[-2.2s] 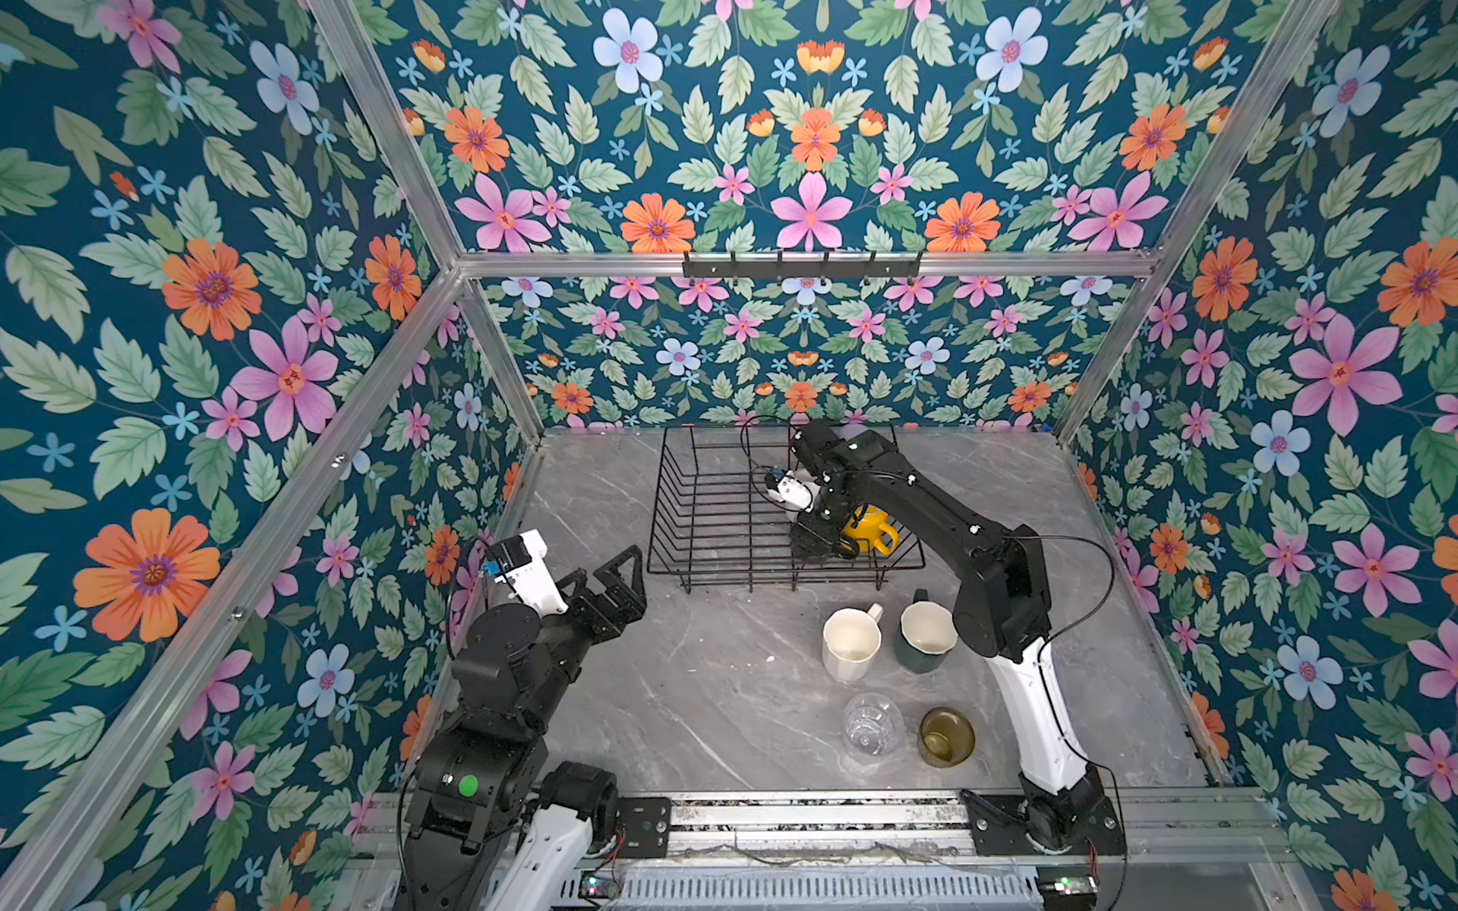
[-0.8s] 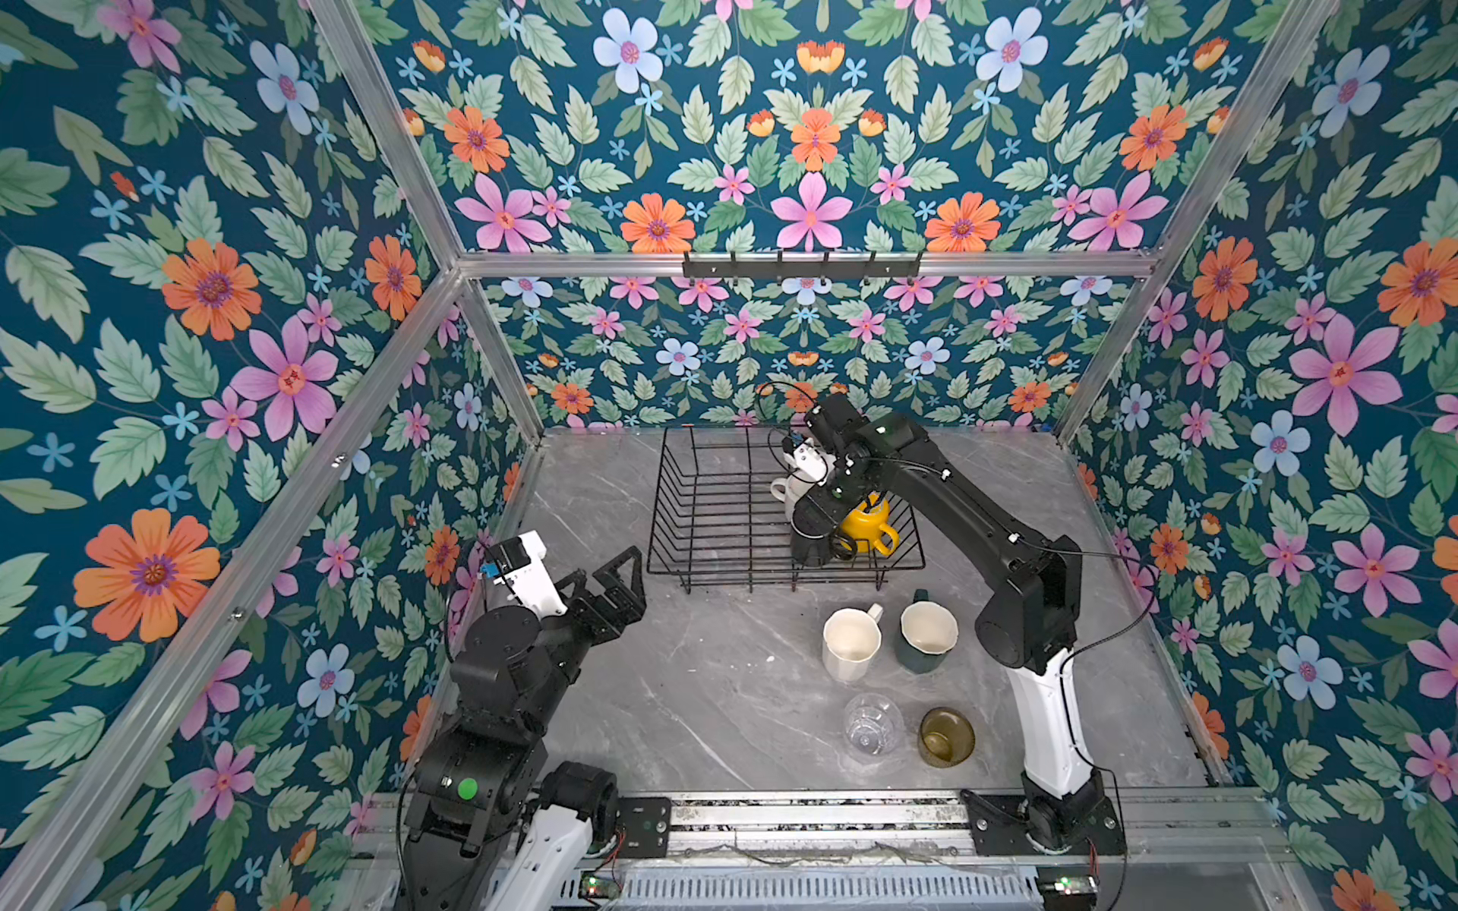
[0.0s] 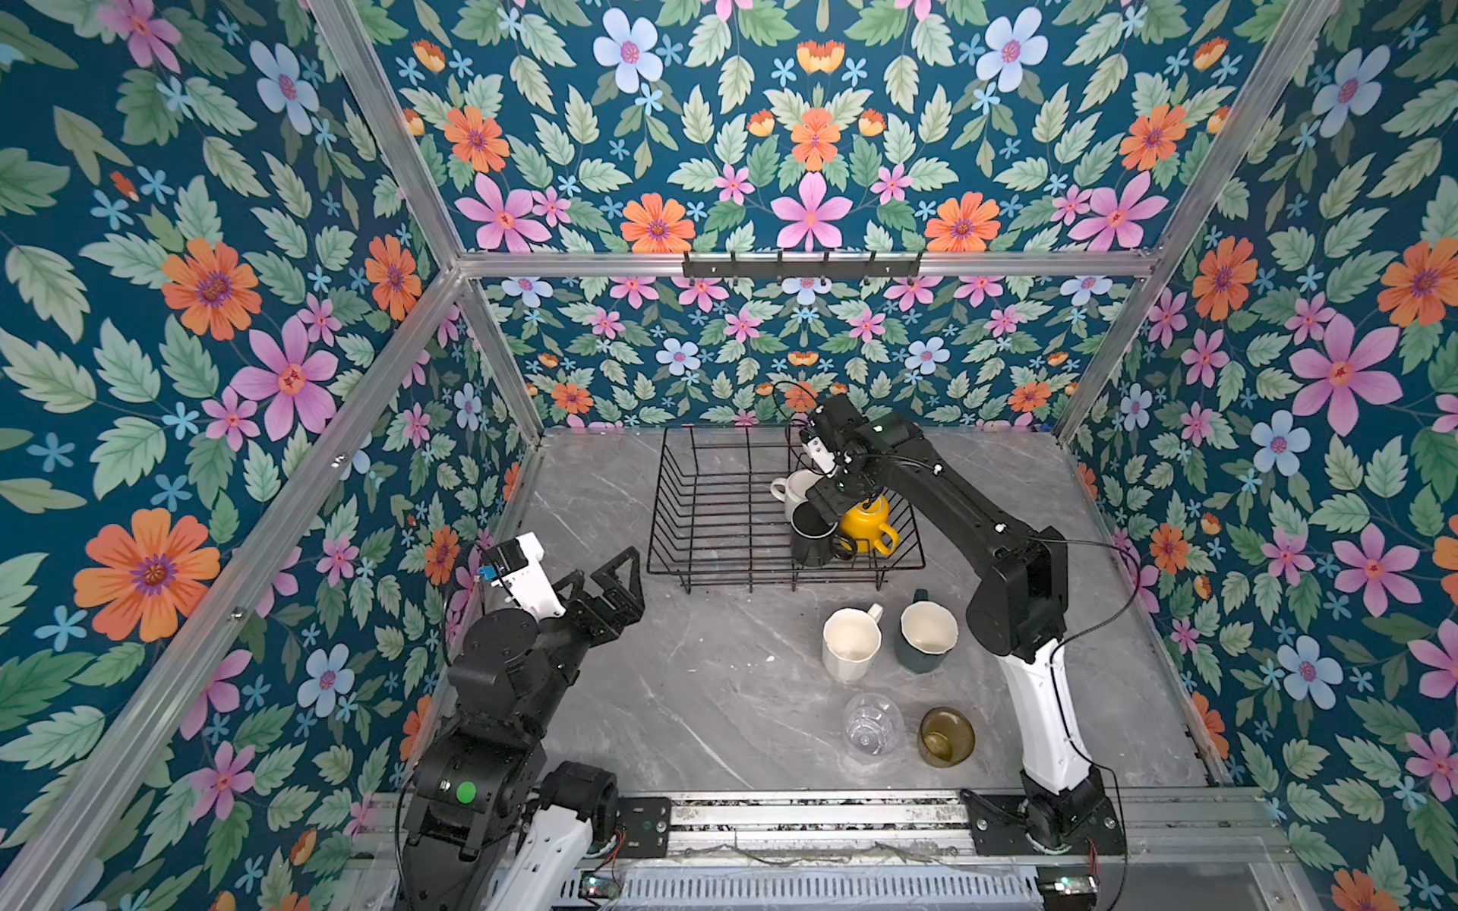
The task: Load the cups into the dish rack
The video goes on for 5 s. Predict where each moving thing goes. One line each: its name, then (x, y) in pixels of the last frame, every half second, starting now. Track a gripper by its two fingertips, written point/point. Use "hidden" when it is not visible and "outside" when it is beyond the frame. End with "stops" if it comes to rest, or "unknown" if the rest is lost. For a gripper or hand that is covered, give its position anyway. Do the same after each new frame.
dark green mug: (925, 635) (925, 635) (925, 635) (925, 635) (921, 632) (931, 616) (927, 585) (885, 560) (836, 543) (812, 549) (789, 555)
robot's left gripper: (584, 573)/(638, 552) (589, 574)/(641, 554) (608, 559)/(658, 545) (611, 558)/(661, 548) (612, 561)/(660, 550) (615, 564)/(663, 552) (616, 569)/(661, 556) (640, 575)/(678, 564) (686, 560)/(711, 575) (706, 563)/(725, 585) (715, 564)/(729, 589)
robot's right gripper: (827, 510)/(866, 482) (891, 522)/(938, 506) (941, 608)/(979, 604) (935, 636)/(964, 636) (938, 628)/(950, 627) (954, 621)/(957, 621) (956, 587)/(960, 587) (925, 564)/(928, 564) (853, 535)/(855, 535) (820, 523)/(820, 523) (801, 531)/(801, 530)

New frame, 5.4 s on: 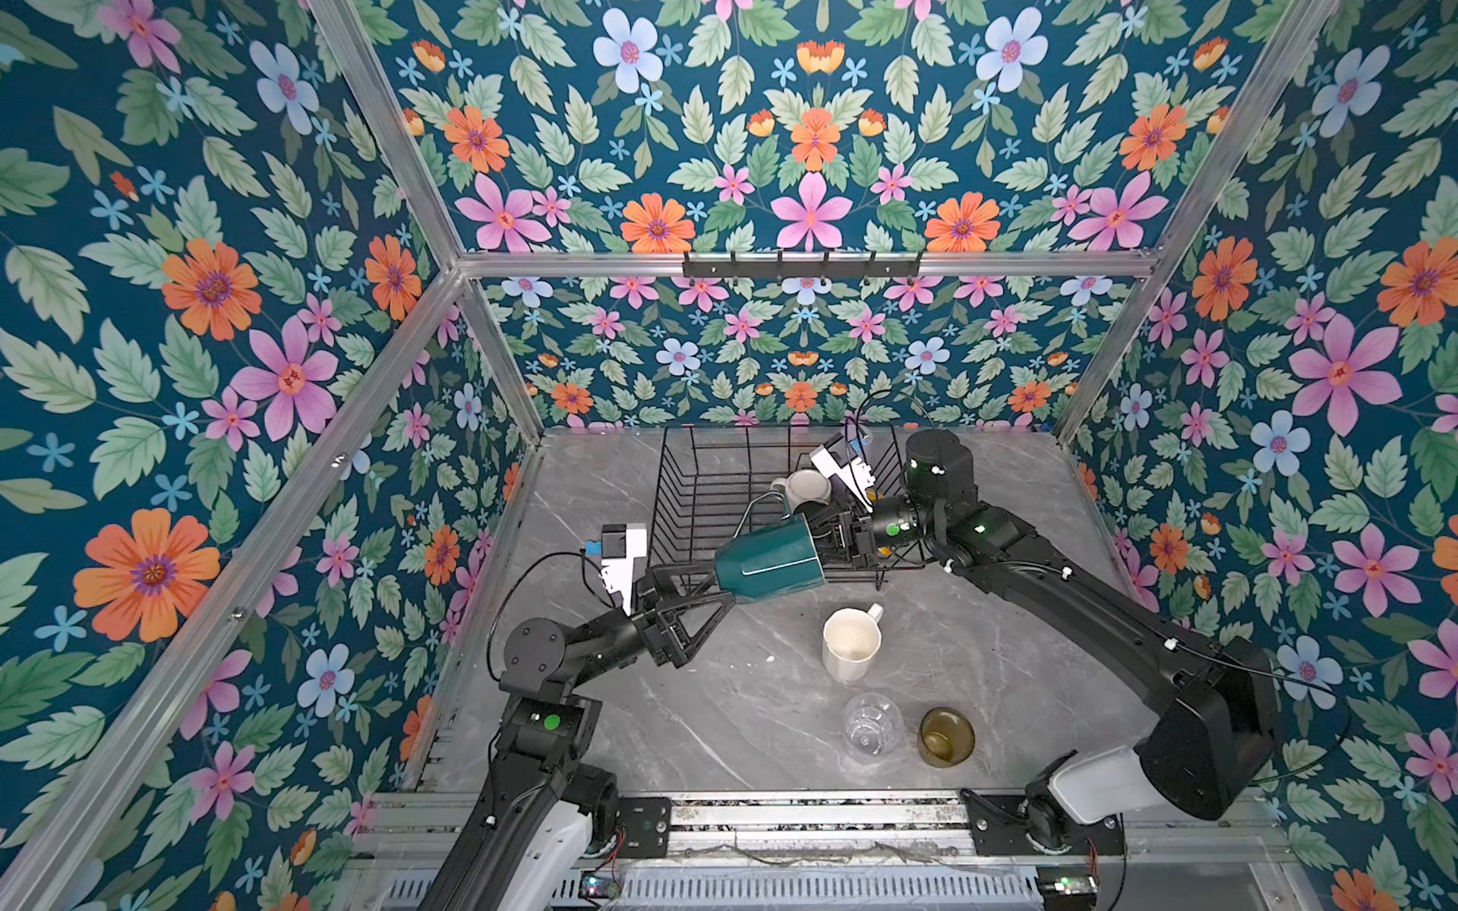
dark green mug: (770, 560) (746, 572) (731, 579) (724, 583) (720, 583) (715, 574) (724, 572) (727, 560) (723, 520) (718, 480) (716, 473)
robot's left gripper: (719, 565)/(731, 592) (726, 566)/(733, 599) (728, 568)/(733, 602) (730, 566)/(734, 599) (730, 567)/(733, 593) (728, 561)/(733, 584) (726, 560)/(735, 580) (721, 547)/(736, 564) (701, 503)/(735, 502) (695, 477)/(736, 472) (691, 475)/(733, 472)
robot's right gripper: (785, 542)/(785, 541) (756, 556)/(755, 555) (740, 563)/(739, 561) (731, 566)/(730, 565) (727, 565)/(726, 563) (725, 559)/(724, 558) (727, 553)/(727, 548) (770, 526)/(775, 519) (842, 509)/(871, 502) (862, 515)/(903, 506) (873, 539)/(916, 528)

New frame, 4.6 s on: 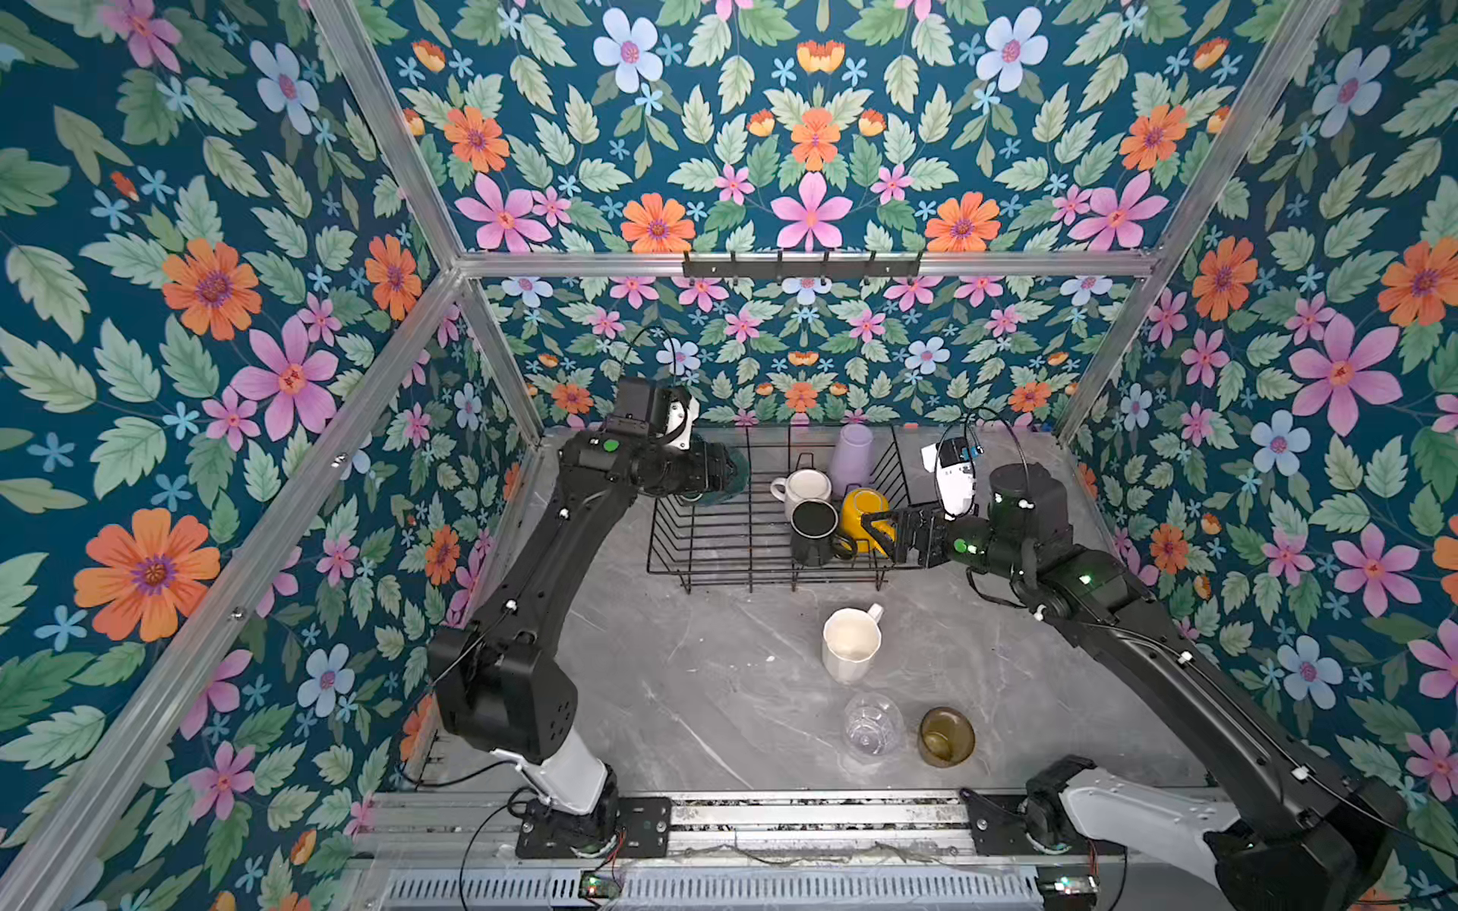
robot's left gripper: (693, 475)/(734, 471) (693, 476)/(734, 473) (691, 484)/(731, 481) (687, 493)/(725, 490) (687, 488)/(725, 485) (685, 488)/(727, 485) (684, 484)/(730, 480) (678, 465)/(729, 459) (646, 462)/(702, 451) (596, 516)/(653, 497) (568, 545)/(624, 519)
robot's right gripper: (864, 519)/(906, 511) (873, 543)/(917, 532) (874, 559)/(916, 548) (873, 567)/(914, 557) (873, 569)/(913, 560) (872, 569)/(912, 561) (872, 569)/(912, 561) (878, 582)/(919, 578) (870, 614)/(909, 607) (861, 632)/(894, 625) (857, 638)/(882, 633)

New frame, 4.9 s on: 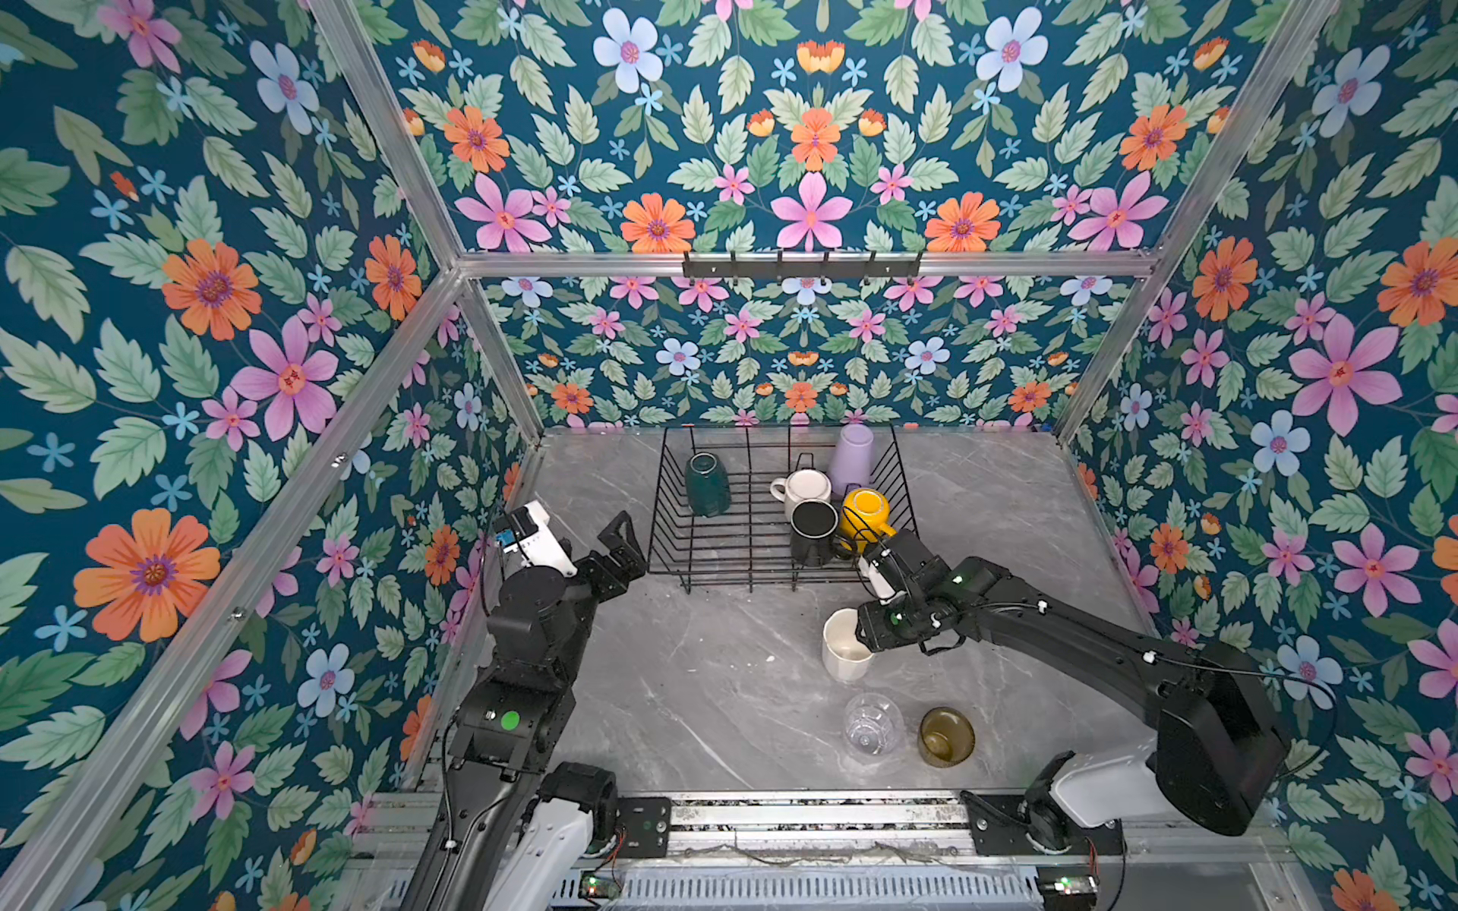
cream faceted mug: (852, 642) (852, 642) (841, 631) (826, 615) (806, 576) (786, 552) (765, 559) (750, 565) (739, 565) stops
robot's left gripper: (570, 541)/(627, 516) (560, 551)/(617, 523) (556, 552)/(614, 523) (564, 553)/(619, 527) (648, 538)/(692, 531) (717, 547)/(735, 558) (727, 547)/(738, 563) (732, 552)/(738, 572) (737, 559)/(740, 580) stops
robot's right gripper: (858, 637)/(884, 632) (853, 641)/(869, 637) (858, 634)/(861, 634) (842, 616)/(846, 615) (826, 580)/(828, 581) (797, 550)/(799, 551) (774, 559)/(775, 559) (754, 563)/(755, 562) (743, 563)/(743, 563) (737, 570)/(738, 569) (733, 572)/(734, 571)

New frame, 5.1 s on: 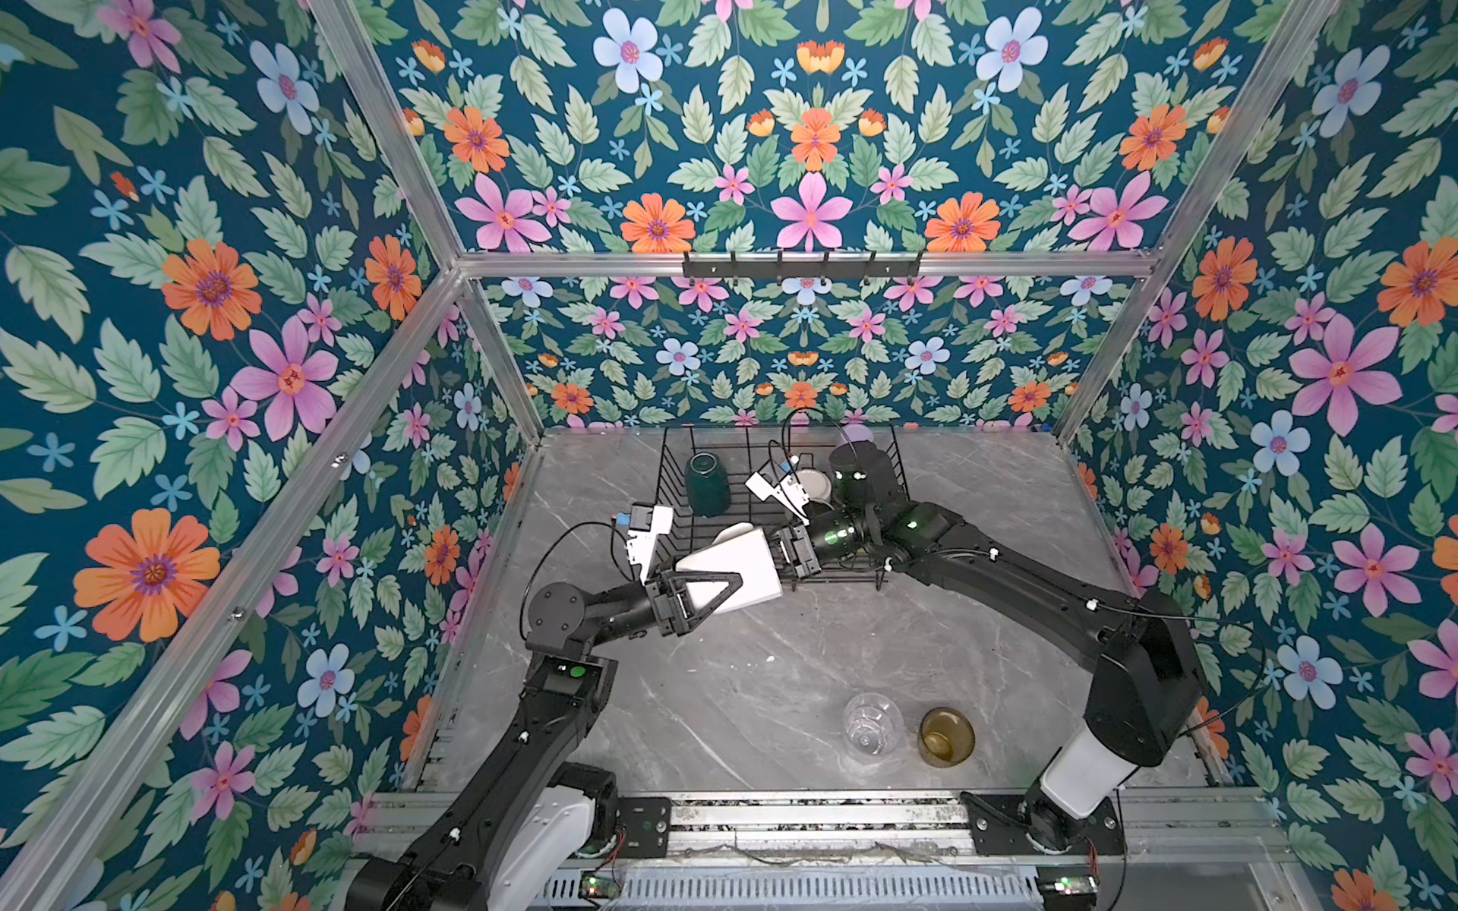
cream faceted mug: (731, 569) (734, 564) (736, 555) (738, 536) (733, 513) (725, 494) (726, 485) (737, 484) (748, 486) stops
robot's left gripper: (741, 563)/(743, 578) (742, 561)/(744, 573) (743, 551)/(747, 559) (735, 524)/(746, 535) (727, 507)/(744, 514) (705, 490)/(738, 486) (699, 483)/(740, 475) (710, 478)/(756, 476) (723, 478)/(767, 481) (729, 481)/(772, 484) (731, 488)/(772, 491)
robot's right gripper: (733, 572)/(734, 571) (734, 570)/(735, 569) (746, 562)/(748, 560) (791, 549)/(801, 548) (826, 539)/(845, 539) (854, 531)/(889, 529) (857, 533)/(894, 531) (860, 539)/(898, 536) (864, 547)/(903, 544) stops

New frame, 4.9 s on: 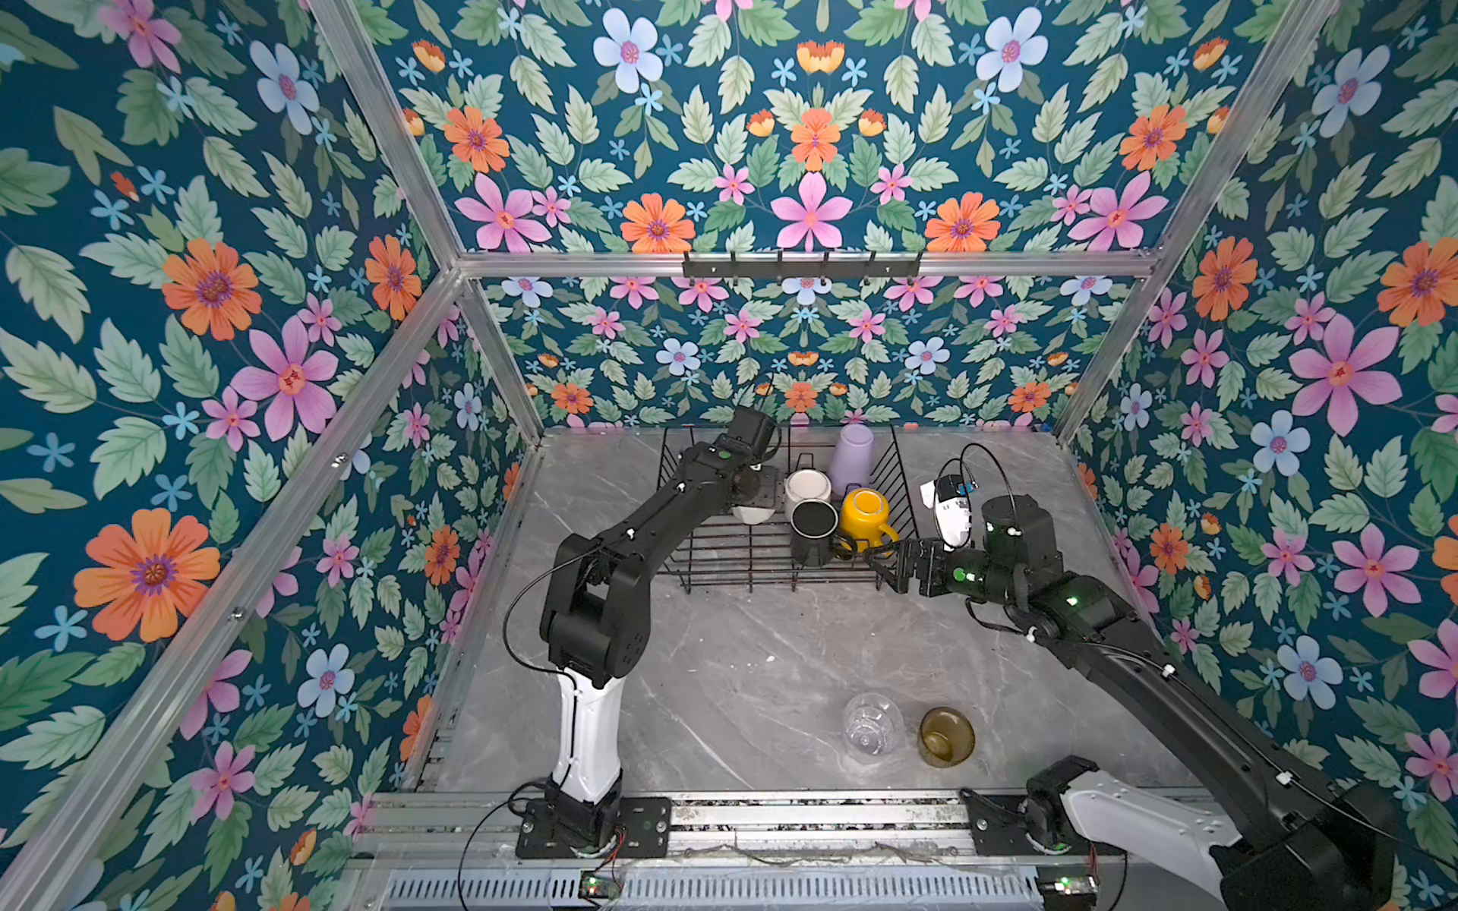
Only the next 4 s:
robot's left gripper: (730, 487)/(772, 490) (733, 491)/(775, 494) (734, 495)/(775, 497) (735, 496)/(776, 498) (734, 496)/(777, 498) (734, 493)/(779, 495) (734, 463)/(784, 463) (703, 448)/(760, 445) (665, 460)/(727, 455)
robot's right gripper: (866, 554)/(905, 551) (865, 554)/(905, 552) (866, 556)/(905, 553) (866, 556)/(905, 554) (866, 557)/(905, 554) (866, 557)/(906, 555) (881, 579)/(922, 578) (931, 654)/(975, 657) (956, 705)/(986, 710)

